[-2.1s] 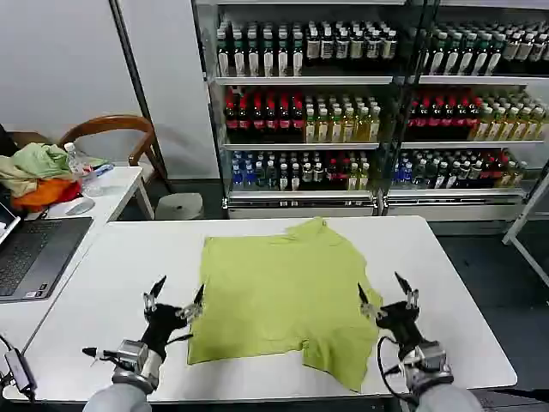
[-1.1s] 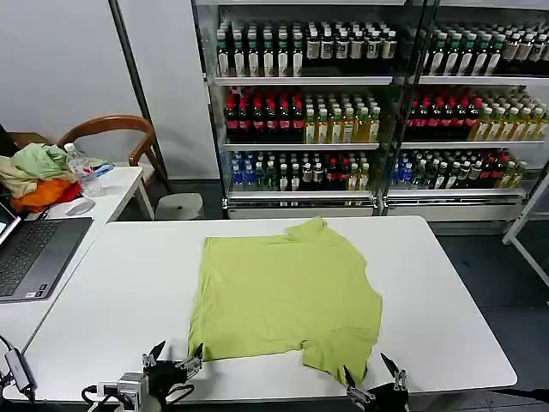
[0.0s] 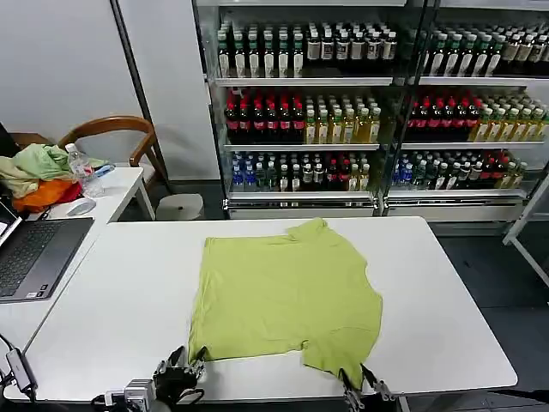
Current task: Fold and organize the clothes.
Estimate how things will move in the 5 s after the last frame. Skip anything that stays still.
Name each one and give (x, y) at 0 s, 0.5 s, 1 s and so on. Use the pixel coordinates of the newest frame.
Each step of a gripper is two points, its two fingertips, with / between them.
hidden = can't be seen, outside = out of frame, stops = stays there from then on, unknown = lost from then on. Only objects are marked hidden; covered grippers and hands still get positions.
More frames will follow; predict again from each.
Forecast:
lime green T-shirt: (288, 299) (288, 299) (287, 303) (285, 304) (283, 305) (281, 298) (279, 290) stops
robot's left gripper: (196, 351)/(198, 351) (197, 350)/(198, 350) (191, 353)/(193, 353) (181, 357)/(183, 357) (180, 332)/(181, 332) (184, 310)/(186, 310) (187, 300)/(188, 300) (179, 297)/(205, 298) (173, 294)/(200, 295) (175, 310)/(203, 312) (189, 317)/(190, 318)
robot's right gripper: (352, 374)/(352, 374) (351, 370)/(351, 370) (352, 373)/(352, 373) (353, 373)/(353, 373) (350, 344)/(350, 344) (353, 316)/(353, 316) (350, 297)/(350, 297) (336, 302)/(362, 293) (340, 298)/(367, 290) (343, 318)/(371, 310) (360, 324)/(360, 324)

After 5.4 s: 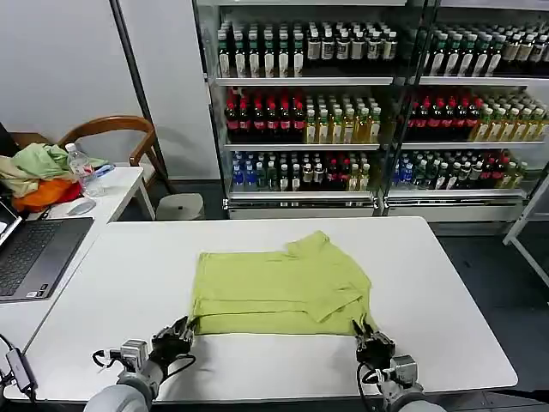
lime green T-shirt: (282, 289) (280, 299) (275, 316) (274, 324) stops
robot's left gripper: (194, 322)/(195, 323) (185, 334)/(187, 334) (177, 350)/(179, 350) (158, 349)/(189, 354) (152, 325)/(184, 331) (159, 293)/(189, 299) (169, 278)/(196, 282) (176, 274)/(201, 278) (178, 275)/(203, 278) (191, 279)/(192, 279) (196, 280)/(198, 281)
robot's right gripper: (358, 329)/(358, 329) (354, 340)/(354, 340) (357, 352)/(357, 352) (343, 362)/(374, 352) (342, 340)/(374, 329) (338, 285)/(367, 278) (320, 261)/(345, 255) (305, 257)/(329, 253) (300, 257)/(323, 253) (311, 258)/(311, 258) (310, 259)/(310, 259)

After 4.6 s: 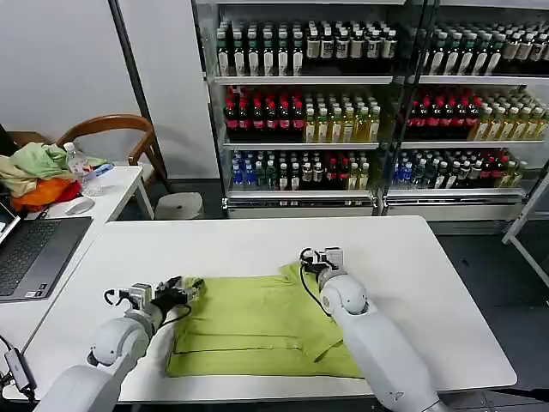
lime green T-shirt: (274, 324) (274, 324) (274, 324) (274, 328) (274, 332) (274, 337) stops
robot's left gripper: (193, 279)/(194, 280) (197, 280)/(198, 280) (193, 278)/(194, 278) (196, 291)/(198, 292) (197, 306)/(198, 307) (190, 310)/(192, 310) (190, 318)/(191, 318) (192, 320)/(193, 321) (190, 319)/(192, 320) (174, 317)/(202, 324) (176, 315)/(206, 318)
robot's right gripper: (310, 258)/(310, 258) (310, 259)/(310, 259) (315, 257)/(315, 257) (321, 263)/(321, 263) (330, 284)/(330, 284) (335, 292)/(335, 292) (339, 299)/(339, 299) (340, 303)/(340, 303) (340, 308)/(340, 308) (327, 315)/(356, 307) (337, 306)/(366, 298)

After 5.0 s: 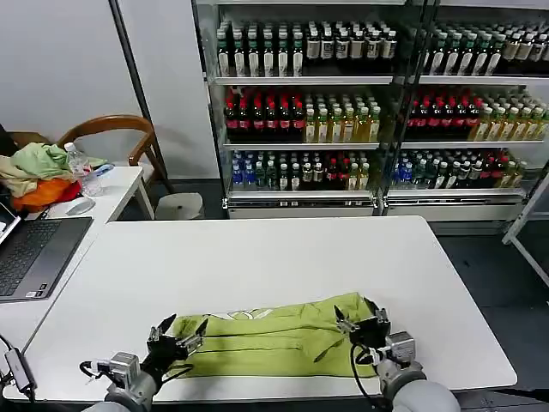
lime green T-shirt: (275, 340) (275, 340) (276, 340) (278, 340) (264, 338) (206, 335) (182, 332) (194, 331) (201, 331) stops
robot's left gripper: (176, 315)/(206, 318) (162, 327)/(193, 323) (183, 332)/(184, 332) (193, 333)/(194, 332) (177, 324)/(178, 324) (106, 316)/(108, 315) (84, 295)/(86, 295) (175, 299)/(177, 299) (215, 303)/(217, 303) (220, 300)/(249, 305) (199, 291)/(230, 295)
robot's right gripper: (337, 306)/(366, 298) (338, 300)/(368, 292) (342, 299)/(372, 290) (343, 298)/(373, 290) (347, 291)/(377, 283) (352, 286)/(382, 278) (353, 280)/(385, 272) (363, 280)/(395, 272) (367, 282)/(399, 274) (363, 283)/(396, 275) (360, 279)/(392, 270)

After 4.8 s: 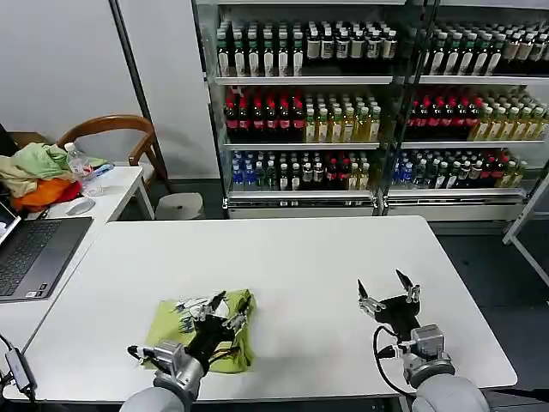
lime green T-shirt: (202, 332) (202, 332) (202, 332) (203, 332) (204, 332) (196, 330) (118, 318) (129, 312) (180, 310) (139, 302) (83, 288)
robot's left gripper: (220, 290)/(250, 296) (167, 299)/(197, 298) (147, 317)/(176, 313) (161, 318)/(163, 318) (166, 321)/(167, 321) (153, 311)/(155, 310) (75, 289)/(77, 289) (154, 293)/(156, 294) (205, 286)/(207, 286) (157, 274)/(158, 274) (69, 256)/(71, 257)
robot's right gripper: (361, 281)/(393, 272) (362, 277)/(394, 268) (367, 277)/(399, 269) (368, 277)/(400, 268) (367, 278)/(399, 269) (365, 275)/(397, 267) (357, 273)/(389, 265) (357, 274)/(388, 265) (354, 274)/(386, 265) (353, 275)/(384, 265) (349, 276)/(380, 266)

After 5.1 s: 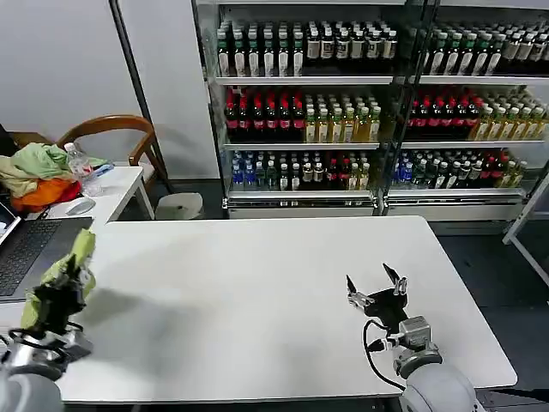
lime green T-shirt: (62, 282) (143, 310) (194, 308) (231, 304) (250, 306) (250, 306) (250, 306) (248, 306) (248, 306) (262, 300) (278, 293)
robot's left gripper: (83, 262)/(85, 263) (185, 292)/(187, 293) (233, 283)/(235, 283) (255, 269)/(284, 268) (226, 254)/(255, 254) (153, 260)/(185, 262) (136, 264)/(169, 266) (131, 267)/(165, 268) (131, 270)/(164, 271) stops
robot's right gripper: (350, 277)/(381, 267) (352, 275)/(383, 265) (354, 271)/(385, 262) (358, 267)/(389, 257) (348, 269)/(377, 260) (303, 290)/(329, 283) (278, 300)/(302, 297) (283, 304)/(283, 304) (282, 303)/(282, 303) (296, 289)/(296, 289) (317, 280)/(317, 280)

